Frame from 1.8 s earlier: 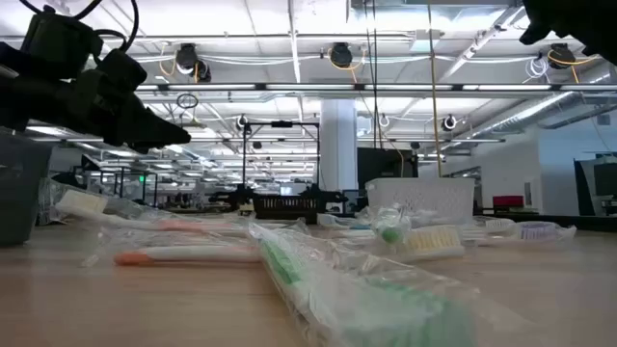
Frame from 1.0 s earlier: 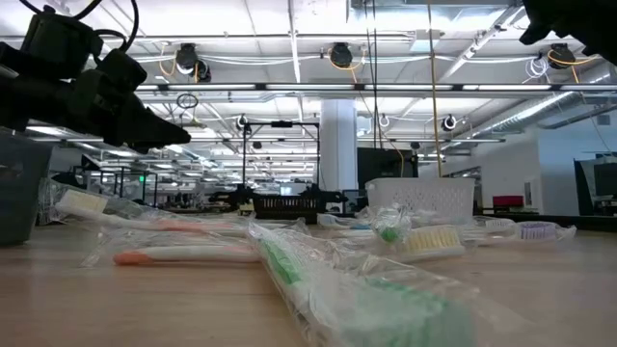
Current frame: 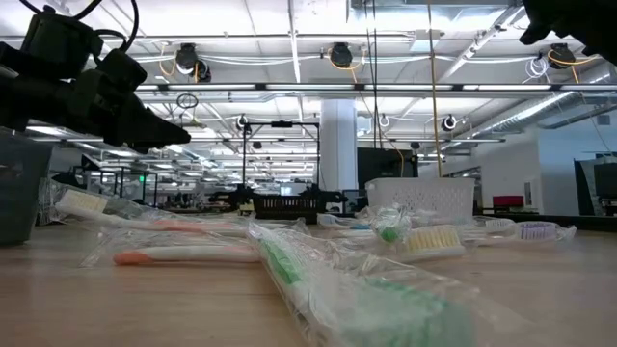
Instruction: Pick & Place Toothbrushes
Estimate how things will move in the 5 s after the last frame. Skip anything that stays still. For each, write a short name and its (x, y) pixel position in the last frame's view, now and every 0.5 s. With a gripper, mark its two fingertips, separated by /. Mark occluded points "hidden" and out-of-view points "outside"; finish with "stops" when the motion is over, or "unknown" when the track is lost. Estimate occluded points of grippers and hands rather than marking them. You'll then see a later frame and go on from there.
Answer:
robot's right gripper: outside outside outside outside (484, 2)/(477, 9) (425, 112)/(420, 112) (438, 167)/(429, 160) (449, 207)/(431, 189) (435, 226)/(419, 204) (418, 219)/(407, 200) (414, 212)/(414, 211)

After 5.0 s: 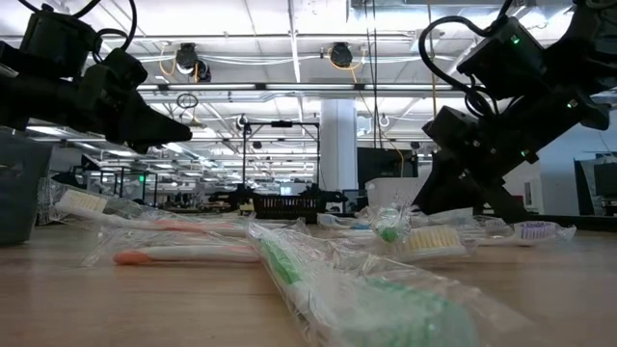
wrapped green and white toothbrush: (436, 218) (427, 214) (407, 160) (375, 102) (349, 56) (349, 55) (348, 53) (346, 50) (346, 50) (346, 54) (342, 59)
robot's left gripper: (193, 132)/(190, 128) (193, 130)/(191, 126) (197, 114)/(194, 110) (200, 68)/(196, 61) (263, 50)/(260, 45) (332, 49)/(333, 44) (331, 48)/(335, 35) (331, 44)/(335, 29) (349, 50)/(356, 36) (369, 59)/(377, 49) (375, 53)/(375, 53)
robot's right gripper: (414, 212)/(414, 211) (409, 190)/(409, 190) (395, 114)/(395, 114) (367, 43)/(367, 43) outside outside outside (356, 0)/(356, 0) outside outside outside

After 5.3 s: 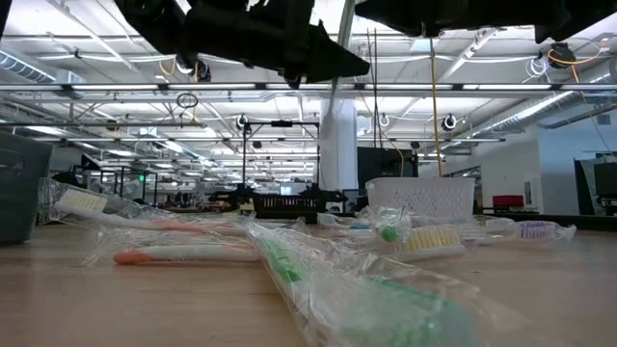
wrapped green and white toothbrush: (338, 62) (297, 87) (286, 107) (287, 129) (286, 155) (288, 162) hidden hidden hidden hidden hidden
robot's left gripper: (362, 70)/(362, 70) (318, 95)/(318, 95) (300, 116)/(301, 116) (303, 137)/(303, 137) (299, 162)/(299, 162) (300, 171)/(300, 171) (293, 175)/(299, 176) (291, 165)/(298, 167) (236, 179)/(240, 182) (207, 199)/(211, 202) (175, 219)/(180, 224)
robot's right gripper: (356, 13)/(356, 13) (361, 19)/(361, 20) (376, 48)/(373, 49) (379, 50)/(376, 52) (379, 53)/(377, 54) (380, 54)/(377, 56) (380, 55)/(377, 56) (380, 55)/(377, 57) (382, 61)/(379, 62) stops

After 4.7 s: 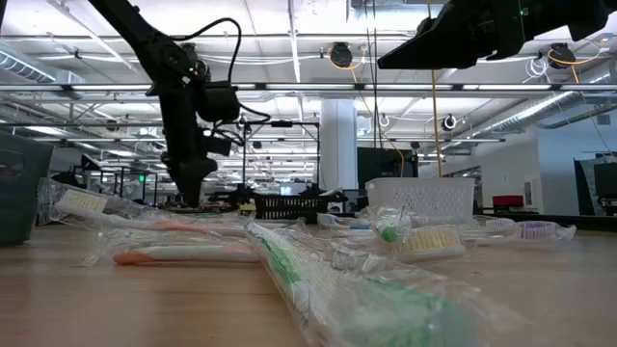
wrapped orange and white toothbrush: (185, 217) (185, 217) (185, 217) (188, 210) (219, 145) (257, 72) (301, 42) (335, 48) (340, 44) stops
robot's left gripper: (191, 207)/(194, 210) (170, 222)/(176, 228) (170, 230)/(170, 230) (174, 216)/(174, 216) (207, 151)/(207, 151) (259, 75)/(259, 74) (307, 45)/(307, 45) (337, 52)/(337, 51) (344, 42)/(344, 41) (345, 37)/(346, 37) (344, 47)/(345, 44)
robot's right gripper: (382, 62)/(379, 63) (381, 60)/(378, 61) (381, 60)/(378, 61) (381, 60)/(378, 61) (381, 60)/(378, 61) (379, 54)/(377, 57) (371, 39)/(370, 43) (354, 31)/(352, 41) (346, 27)/(345, 38) (346, 21)/(345, 28) (346, 33)/(346, 33)

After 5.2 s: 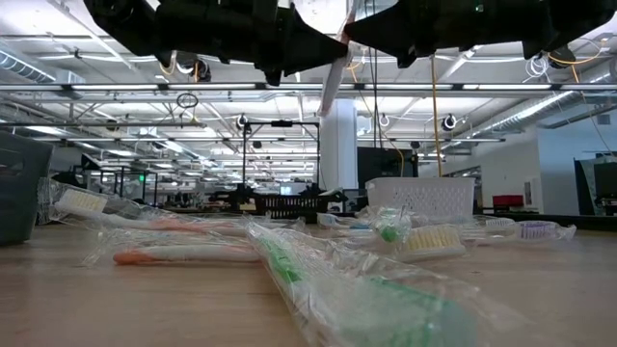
wrapped orange and white toothbrush: (341, 46) (366, 60) (389, 88) (408, 123) (418, 158) (422, 179) (424, 183) hidden hidden hidden hidden
robot's left gripper: (343, 51)/(344, 49) (337, 63)/(342, 56) (334, 77)/(339, 70) (334, 77)/(339, 69) (334, 77)/(339, 69) (334, 77)/(339, 70) (334, 77)/(339, 70) (334, 78)/(339, 70) (328, 95)/(335, 85) (363, 144)/(374, 138) (359, 180)/(371, 174)
robot's right gripper: (346, 35)/(346, 36) (369, 53)/(369, 53) (390, 86)/(390, 86) (408, 121)/(409, 121) (417, 154)/(417, 153) (421, 178)/(421, 178) (423, 182)/(425, 179) (419, 179)/(424, 173) (412, 150)/(418, 144) (411, 140)/(416, 134) (415, 130)/(419, 126)

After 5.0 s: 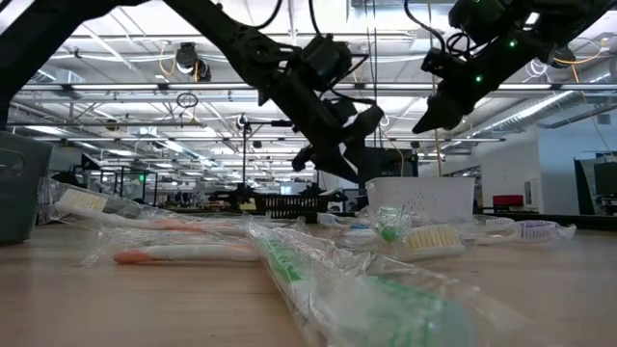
wrapped white toothbrush: (362, 217) (362, 217) (362, 217) (362, 217) (360, 212) (349, 181) (358, 127) (377, 77) (380, 54) (382, 46) (385, 40)
robot's left gripper: (359, 180)/(371, 174) (360, 193)/(373, 188) (360, 199)/(373, 194) (363, 213)/(373, 210) (357, 212)/(357, 212) (343, 174)/(343, 174) (342, 114)/(342, 114) (360, 71)/(360, 71) (358, 68)/(358, 68) (367, 55)/(367, 55) (369, 53)/(369, 53)
robot's right gripper: (415, 130)/(419, 126) (414, 129)/(418, 124) (414, 129)/(418, 124) (413, 128)/(417, 124) (413, 128)/(417, 124) (413, 128)/(417, 124) (400, 119)/(403, 119) (385, 84)/(384, 90) (385, 53)/(381, 63) (384, 46)/(380, 57) (381, 36)/(378, 45)

